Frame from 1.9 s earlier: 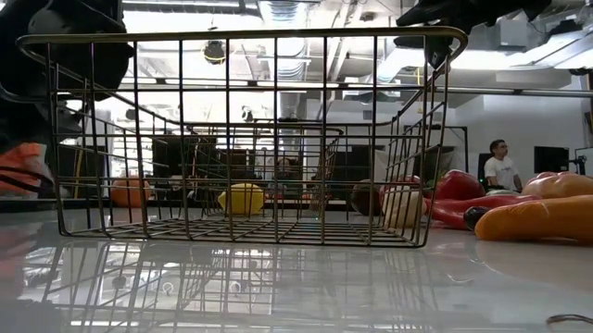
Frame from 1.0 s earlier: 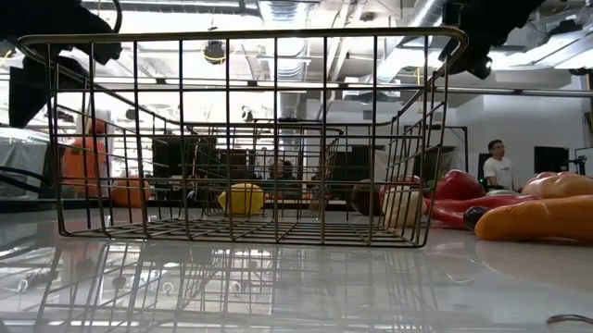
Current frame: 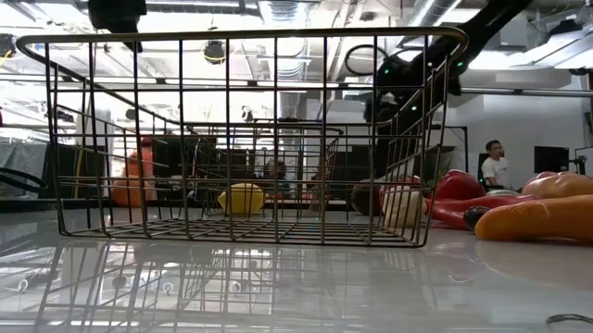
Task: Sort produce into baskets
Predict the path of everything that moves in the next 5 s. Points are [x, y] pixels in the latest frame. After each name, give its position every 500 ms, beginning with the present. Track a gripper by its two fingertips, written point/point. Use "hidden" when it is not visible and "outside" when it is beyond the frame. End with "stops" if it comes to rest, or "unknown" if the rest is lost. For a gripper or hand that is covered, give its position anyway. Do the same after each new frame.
dark avocado: [367, 198] [370, 131] [373, 64] [368, 18] [330, 51] [300, 91] [293, 149] [288, 196] stops
robot's left gripper: [139, 52]/[143, 19] [151, 29]/outside [165, 11]/outside outside outside outside [193, 60]/[211, 29] [142, 131]/[164, 128] [129, 150]/[146, 158] [144, 152]/[158, 161] [135, 163]/[144, 178]
robot's right gripper: [367, 170]/[375, 178] [365, 193]/[371, 195] [369, 103]/[370, 117] outside/[367, 14] outside/[338, 35] [293, 70]/[305, 97] [304, 49]/[316, 72] [346, 12]/[355, 38] outside/[352, 31] [321, 3]/[331, 40] outside/[331, 36]

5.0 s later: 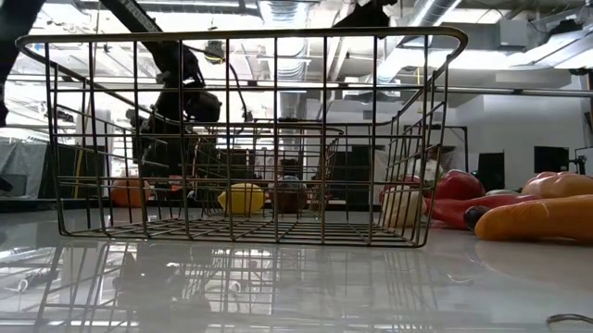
orange peach: [131, 192] [131, 192] [134, 191] [130, 192] [127, 192] [129, 191] [143, 182] [181, 160] [220, 138] [253, 123] [246, 190]
robot's left gripper: [135, 163]/[144, 178] [130, 176]/[136, 192] [133, 177]/[140, 194] [136, 181]/[143, 196] [120, 182]/[120, 198] [125, 182]/[126, 195] [129, 177]/[132, 184] [154, 152]/[167, 150] [199, 131]/[217, 117] [241, 130]/[259, 116] [270, 103]/[289, 84]
robot's right gripper: outside/[331, 36] [329, 2]/[335, 40] outside/[338, 38] outside/[336, 35] outside/[336, 35] outside/[335, 34] outside/[335, 35] outside/[335, 36] outside/[346, 35] [358, 11]/[365, 45] [380, 65]/[386, 89]

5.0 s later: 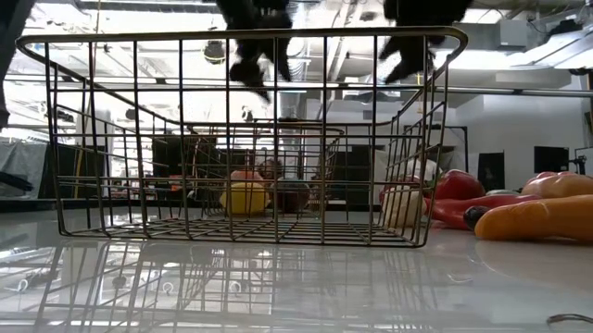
red apple: [402, 195] [402, 195] [409, 192] [409, 177] [374, 112] [309, 75] [280, 190] [293, 195] stops
red bell pepper: hidden hidden hidden [450, 193] [450, 193] [450, 193] [450, 193] [450, 193] [449, 193] [438, 193] [397, 143]
yellow lemon: [245, 198] [241, 198] [241, 198] [241, 198] [241, 198] [238, 198] [229, 197] stops
large wire basket: [245, 139] [245, 139] [227, 136] [213, 134] stops
red tomato: [458, 191] [458, 191] [466, 192] [473, 192] stops
robot's left gripper: [270, 103]/[289, 84] [300, 39]/[317, 14] [286, 6]/outside outside outside outside outside [258, 8]/outside [258, 9]/outside [258, 9]/outside [256, 20]/outside
robot's right gripper: [380, 65]/[386, 89] [382, 148]/[391, 162] [388, 195]/[399, 198] [394, 192]/[405, 194] [358, 96]/[375, 114] [291, 55]/[311, 80] [312, 90]/[334, 113] [408, 145]/[435, 147] [439, 179]/[472, 180] [431, 200]/[461, 205] [374, 123]/[388, 134]

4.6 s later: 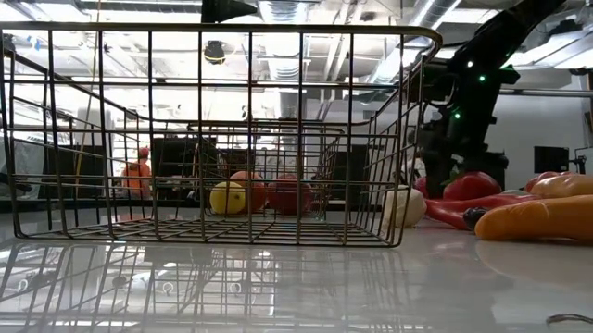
red bell pepper: [435, 193] [387, 131] [339, 68] [289, 127] [240, 160] [231, 164] stops
robot's left gripper: [258, 9]/outside [256, 19]/outside outside [257, 1]/outside [252, 34]/outside [236, 103]/[252, 84] [238, 140]/[261, 131] [232, 147]/[260, 141] stops
robot's right gripper: [427, 198]/[454, 203] [362, 102]/[373, 112] [325, 56]/[336, 70] [292, 69]/[310, 94] [316, 61]/[331, 81] [347, 34]/[362, 50] [349, 35]/[363, 50] [352, 39]/[363, 53] stops

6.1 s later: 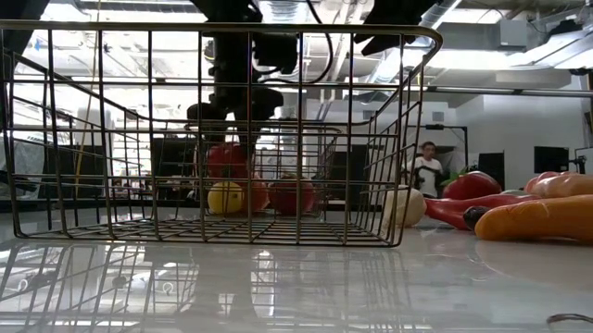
red bell pepper: [229, 165] [230, 166] hidden hidden hidden hidden [214, 46] [209, 160] [206, 192] stops
robot's left gripper: [220, 162]/[246, 160] [224, 162]/[244, 160] [255, 94]/[275, 78] outside outside outside [224, 40]/outside [199, 83]/[199, 36] [72, 77]/[41, 46] [10, 146]/outside outside
robot's right gripper: [355, 42]/[364, 55] [354, 41]/[364, 55] [358, 45]/[367, 59] [359, 46]/[368, 60] [355, 45]/[365, 58] [353, 44]/[364, 58] [386, 56]/[396, 71] [407, 64]/[410, 80] [391, 70]/[397, 87] [385, 64]/[392, 83] [378, 56]/[386, 78]

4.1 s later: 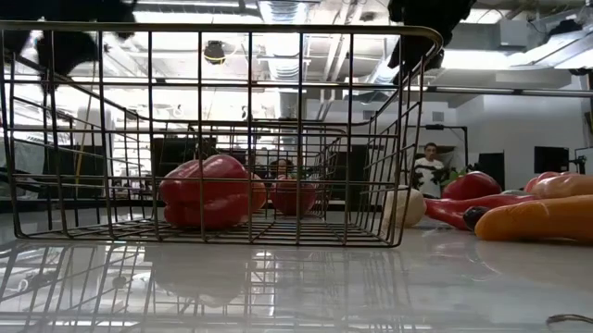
red bell pepper: [206, 192] [206, 192] [209, 192] [225, 186] [211, 180] [181, 189] [183, 191] [193, 192] [197, 192] [201, 192] [202, 192]
yellow pear: hidden hidden hidden hidden hidden hidden [116, 65] [150, 55] [207, 38] [264, 21] [274, 97]
large wire basket: [213, 134] [213, 134] [221, 134] [237, 120] [240, 106] [246, 126] [262, 136] [274, 136] [279, 136] [284, 137] [285, 137]
robot's left gripper: [44, 93]/[5, 66] [4, 157]/outside outside outside outside outside [48, 149]/outside [181, 33]/[162, 6] [261, 16]/outside [270, 33]/outside [252, 81]/[274, 51]
robot's right gripper: [389, 68]/[395, 85] [384, 63]/[392, 83] [377, 54]/[386, 76] [378, 51]/[385, 74] [377, 50]/[384, 73] [377, 49]/[384, 73] [376, 48]/[382, 72] [375, 48]/[382, 72] [372, 45]/[379, 69] [370, 36]/[378, 66] [371, 39]/[380, 69]

